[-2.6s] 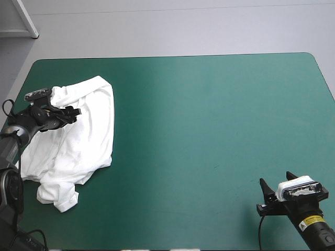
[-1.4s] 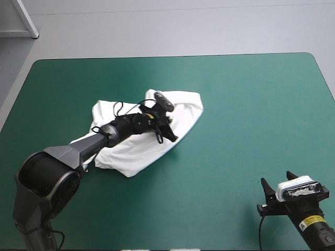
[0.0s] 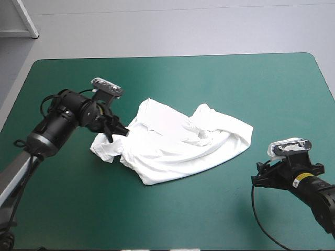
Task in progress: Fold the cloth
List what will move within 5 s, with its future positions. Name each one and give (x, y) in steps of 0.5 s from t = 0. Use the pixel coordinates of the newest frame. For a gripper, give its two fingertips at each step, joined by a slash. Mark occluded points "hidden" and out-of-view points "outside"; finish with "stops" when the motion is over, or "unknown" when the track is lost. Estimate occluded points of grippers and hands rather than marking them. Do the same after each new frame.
white T-shirt: (175, 141) (175, 141) (175, 141) (175, 141) (175, 141) (176, 141) (171, 117) (170, 98) (177, 107) (184, 115) (184, 119)
left gripper: (113, 119)/(127, 131) (95, 145)/(111, 154) (108, 144)/(119, 148) (115, 143)/(118, 145) (111, 144)/(113, 146) (107, 140)/(109, 142) (85, 100)/(87, 101) (72, 65)/(74, 66) (83, 63)/(85, 65) (94, 61)/(96, 63) (99, 65)/(104, 67)
right gripper: (259, 165)/(283, 163) (257, 165)/(280, 162) (257, 163)/(279, 161) (252, 143)/(272, 141) (238, 132)/(252, 133) (240, 130)/(244, 130) (256, 96)/(258, 95) (269, 60)/(271, 59) (267, 50)/(269, 49) (265, 40)/(267, 40) (250, 45)/(257, 44)

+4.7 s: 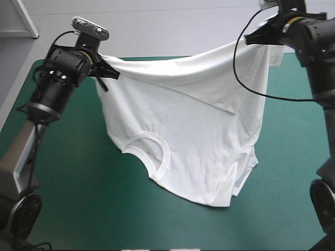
white T-shirt: (187, 119) (181, 119) (177, 118) (177, 118) (177, 118) (177, 118) (180, 114) (180, 96) (177, 70) (172, 69) (175, 99)
left gripper: (99, 61)/(102, 62) (98, 68)/(107, 71) (99, 80)/(112, 84) (102, 97)/(117, 100) (108, 106)/(118, 108) (114, 106)/(116, 107) (108, 96)/(110, 97) (81, 58)/(83, 60) (28, 26)/(29, 28) (0, 22)/(0, 24) (55, 23)/(57, 24)
right gripper: (264, 36)/(266, 35) (237, 53)/(248, 52) (226, 77)/(242, 76) (237, 112)/(253, 109) (240, 131)/(256, 127) (237, 131)/(246, 129) (241, 116)/(244, 115) (265, 73)/(268, 72) (312, 38)/(314, 38) (334, 34)/(334, 33) (283, 36)/(285, 36)

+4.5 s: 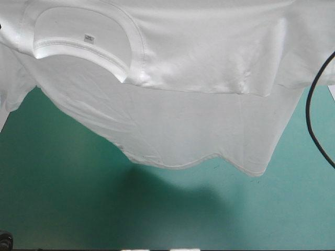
white T-shirt: (172, 69) (175, 100) (179, 119) (179, 124) (179, 124) (179, 124) (179, 124) (179, 124) (179, 124) (179, 123) (183, 108)
left gripper: (0, 22)/(0, 24) (57, 23)/(59, 24) (106, 50)/(108, 51) (114, 65)/(126, 68) (108, 72)/(125, 74) (101, 78)/(121, 79) (105, 128)/(122, 129) (109, 181)/(125, 181) (123, 180)/(131, 181) (126, 177)/(128, 177) (117, 142)/(119, 142)
right gripper: (334, 34)/(334, 33) (282, 36)/(284, 36) (242, 55)/(244, 54) (227, 66)/(241, 65) (235, 84)/(251, 82) (248, 105)/(264, 101) (251, 124)/(269, 120) (254, 142)/(273, 138) (258, 141)/(276, 138) (258, 143)/(272, 141) (267, 122)/(274, 121)

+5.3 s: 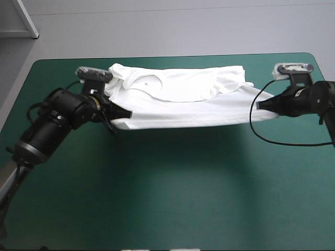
white T-shirt: (186, 98) (185, 73) (170, 71) (175, 87) (178, 41) (178, 39) (180, 75) (183, 109) (180, 133) (177, 155) (176, 155)
left gripper: (111, 117)/(113, 118) (60, 31)/(63, 32) (4, 0)/(7, 2) (30, 0)/(33, 0) (66, 0)/(69, 0) (88, 9)/(90, 10) (115, 75)/(118, 77) (102, 140)/(105, 141) (90, 180)/(94, 182) (79, 213)/(85, 215) (81, 174)/(100, 175)
right gripper: (274, 107)/(276, 107) (303, 46)/(305, 45) (334, 10)/(334, 9) (328, 0)/(331, 0) (286, 0)/(289, 0) (272, 7)/(274, 7) (259, 83)/(261, 82) (269, 149)/(271, 148) (270, 188)/(276, 187) (269, 219)/(278, 218) (266, 203)/(287, 201)

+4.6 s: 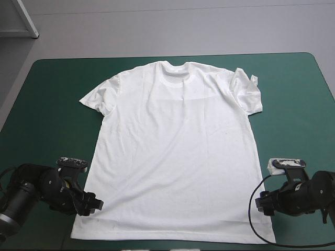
white T-shirt: (176, 155) (176, 155) (176, 155) (176, 155) (176, 155) (176, 155) (176, 155) (176, 130) (175, 91) (172, 71) (169, 50)
left gripper: (72, 210)/(93, 211) (83, 162)/(102, 163) (94, 117)/(110, 117) (99, 118)/(109, 118) (104, 119)/(109, 119) (107, 119)/(109, 120) (107, 118)/(109, 118) (89, 86)/(92, 87) (65, 49)/(67, 50) (70, 38)/(72, 39) (75, 26)/(77, 27)
right gripper: (266, 213)/(287, 211) (266, 199)/(287, 197) (266, 185)/(287, 183) (257, 160)/(276, 157) (249, 135)/(265, 132) (243, 121)/(253, 119) (240, 119)/(242, 118) (252, 87)/(254, 86) (268, 50)/(270, 49) (260, 38)/(262, 38) (253, 27)/(255, 26)

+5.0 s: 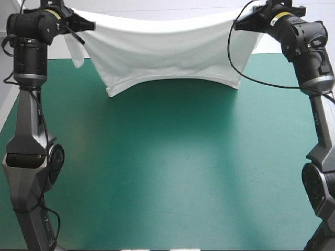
white T-shirt: (169, 50) (172, 81) (175, 113) (178, 144) (178, 144) (178, 144) (178, 144) (178, 143) (179, 143) (183, 143) (183, 143)
left gripper: (75, 26)/(77, 27) (79, 79)/(81, 80) (82, 132)/(85, 133) (86, 182)/(89, 182) (80, 151)/(95, 150) (77, 151)/(92, 150) (79, 161)/(87, 160) (81, 155)/(83, 155) (93, 153)/(95, 153) (138, 164)/(141, 163) (141, 163)/(150, 156)
right gripper: (253, 26)/(255, 26) (254, 76)/(256, 76) (255, 126)/(257, 126) (255, 174)/(259, 173) (254, 151)/(269, 147) (255, 144)/(273, 140) (256, 146)/(274, 141) (256, 147)/(274, 142) (255, 146)/(274, 142) (255, 146)/(273, 141) (259, 147)/(277, 143)

